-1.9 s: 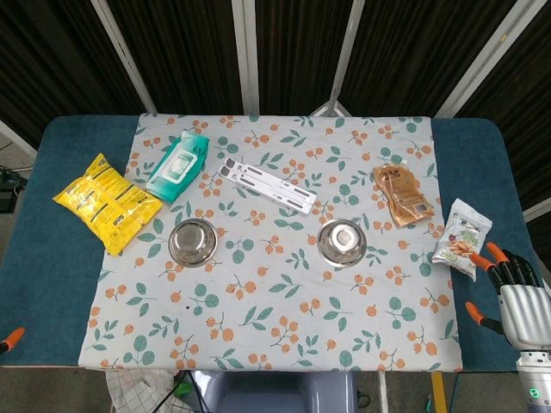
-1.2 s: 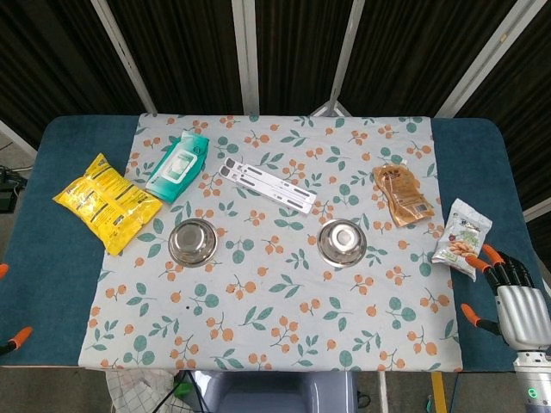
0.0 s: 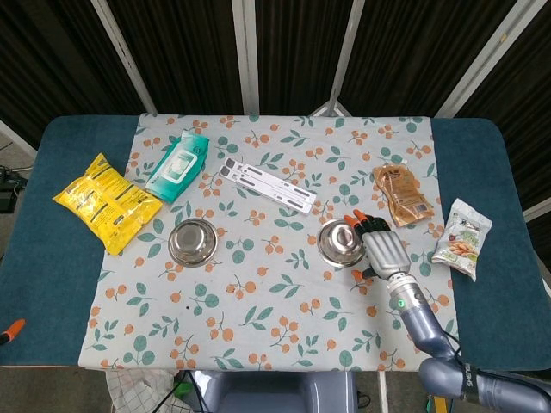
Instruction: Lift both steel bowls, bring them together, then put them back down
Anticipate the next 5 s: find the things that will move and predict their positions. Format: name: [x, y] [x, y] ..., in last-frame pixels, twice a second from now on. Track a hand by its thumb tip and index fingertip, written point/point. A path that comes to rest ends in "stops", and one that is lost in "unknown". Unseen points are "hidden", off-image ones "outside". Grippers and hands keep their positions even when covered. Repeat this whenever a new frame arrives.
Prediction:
steel bowl: [342, 243] [342, 243] [342, 243] [341, 243] [349, 238] [389, 224] [437, 216] [461, 215] [466, 216] [467, 218] [472, 217]
left robot hand: [23, 321]/[0, 262] [23, 319]/[0, 260] [23, 319]/[0, 258] [24, 318]/[0, 257] [42, 313]/[29, 249] [97, 282]/[100, 220] [159, 265]/[169, 212] [195, 261]/[207, 213] [202, 262]/[216, 215] [200, 262]/[211, 221] [199, 259]/[206, 222]
right robot hand: [355, 274]/[345, 218] [340, 267]/[334, 216] [340, 267]/[335, 217] [339, 266]/[334, 218] [348, 260]/[345, 211] [386, 249]/[388, 195] [430, 243]/[439, 186] [453, 241]/[466, 184] [457, 242]/[472, 185] [458, 244]/[473, 188] [463, 243]/[478, 187]

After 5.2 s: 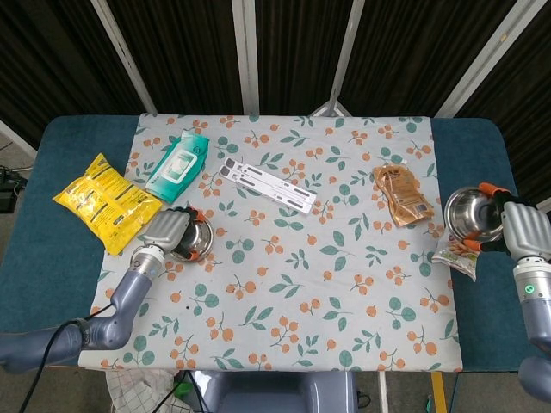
steel bowl: [189, 237] [189, 224] [174, 200] [197, 201] [220, 208] [238, 218] [246, 222] [247, 223] [251, 224] [220, 216] [171, 216]
steel bowl: [474, 216] [471, 200] [434, 181] [375, 191] [331, 207] [289, 224] [277, 225] [282, 226] [288, 227] [319, 217] [355, 218]
left robot hand: [197, 256]/[203, 219] [200, 244]/[202, 203] [176, 218]/[178, 172] [195, 220]/[196, 171] [220, 231]/[223, 179] [242, 241]/[244, 190] [249, 245]/[251, 193] [251, 246]/[253, 194] [254, 248]/[255, 196] [225, 239]/[224, 189] [182, 233]/[178, 190]
right robot hand: [464, 242]/[480, 186] [459, 227]/[480, 170] [424, 209]/[441, 152] [368, 218]/[369, 161] [328, 233]/[326, 178] [286, 249]/[283, 195] [272, 250]/[271, 197] [276, 251]/[276, 199] [282, 252]/[282, 200] [315, 243]/[313, 190] [356, 245]/[348, 191]

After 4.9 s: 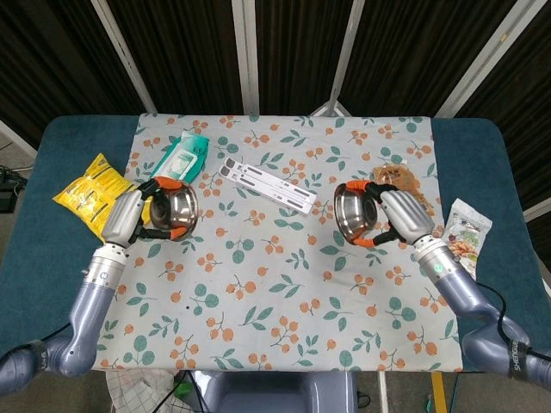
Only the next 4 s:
steel bowl: [174, 211] [160, 235] [183, 239] [192, 242] stops
steel bowl: [355, 213] [358, 238] [354, 244] stops
left robot hand: [185, 230]/[181, 185] [171, 247]/[166, 212] [194, 250]/[191, 215] [204, 256]/[202, 214] [209, 253]/[205, 208] [204, 246]/[201, 199] [153, 252]/[147, 198] [80, 291]/[65, 233] [51, 322]/[29, 263]
right robot hand: [355, 241]/[348, 185] [363, 263]/[347, 216] [360, 268]/[343, 223] [361, 268]/[346, 224] [360, 270]/[345, 221] [365, 262]/[353, 208] [401, 248]/[401, 189] [445, 277]/[450, 215] [458, 314]/[460, 250]

